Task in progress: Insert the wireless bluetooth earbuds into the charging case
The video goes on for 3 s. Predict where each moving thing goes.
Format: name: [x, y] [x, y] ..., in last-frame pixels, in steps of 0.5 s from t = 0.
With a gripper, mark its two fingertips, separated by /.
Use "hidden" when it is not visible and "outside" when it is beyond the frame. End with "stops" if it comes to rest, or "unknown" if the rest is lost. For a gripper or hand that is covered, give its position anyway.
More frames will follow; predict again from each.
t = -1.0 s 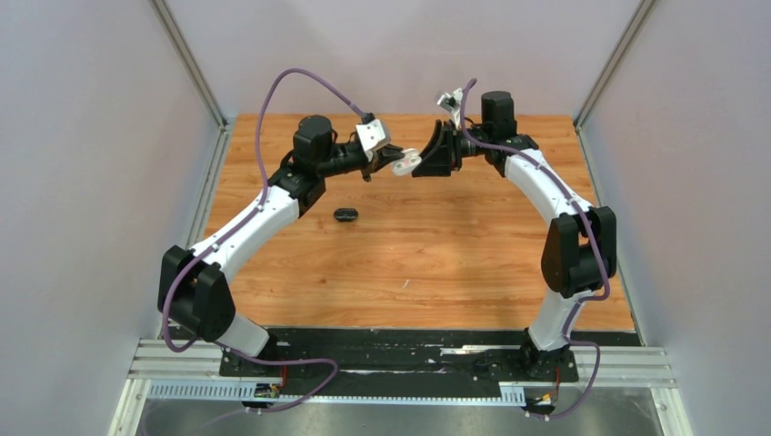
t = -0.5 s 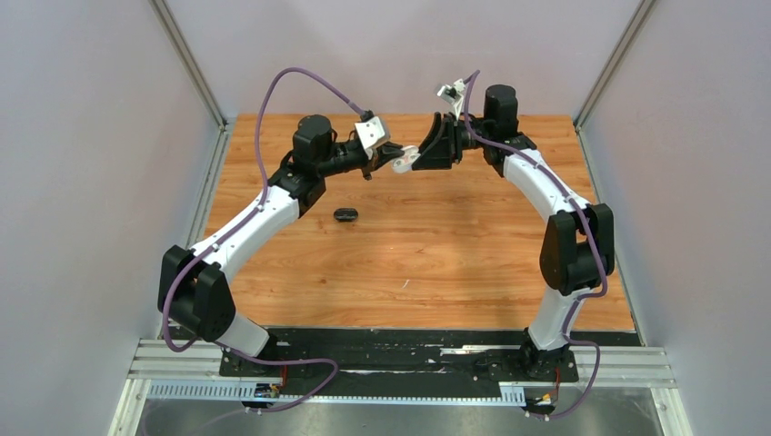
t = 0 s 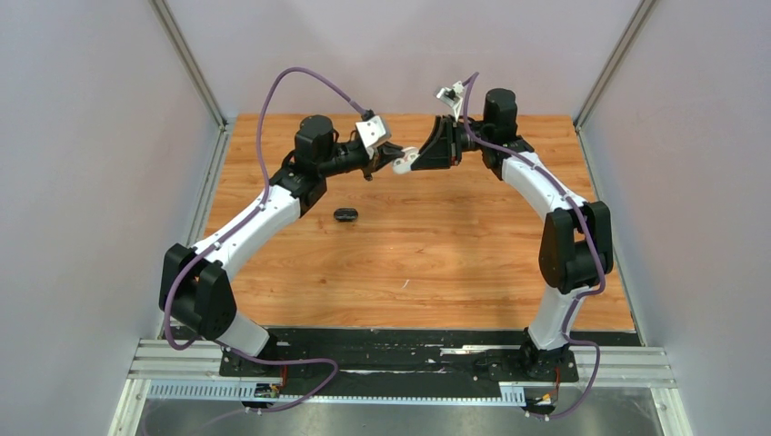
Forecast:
white charging case: [406, 160] [405, 157] [404, 155] [401, 154] [414, 191] [419, 206] [419, 210]
robot's left gripper: [404, 152]/[404, 152] [390, 110]/[404, 131] [402, 152]/[406, 168] [392, 152]/[400, 174] [339, 132]/[364, 143] [325, 156]/[352, 158] [315, 158]/[343, 162]
robot's right gripper: [411, 166]/[409, 164] [410, 167]/[409, 165] [407, 162]/[407, 159] [403, 157]/[403, 156] [422, 198]/[424, 199] [416, 206]/[427, 214] [452, 172]/[477, 180]

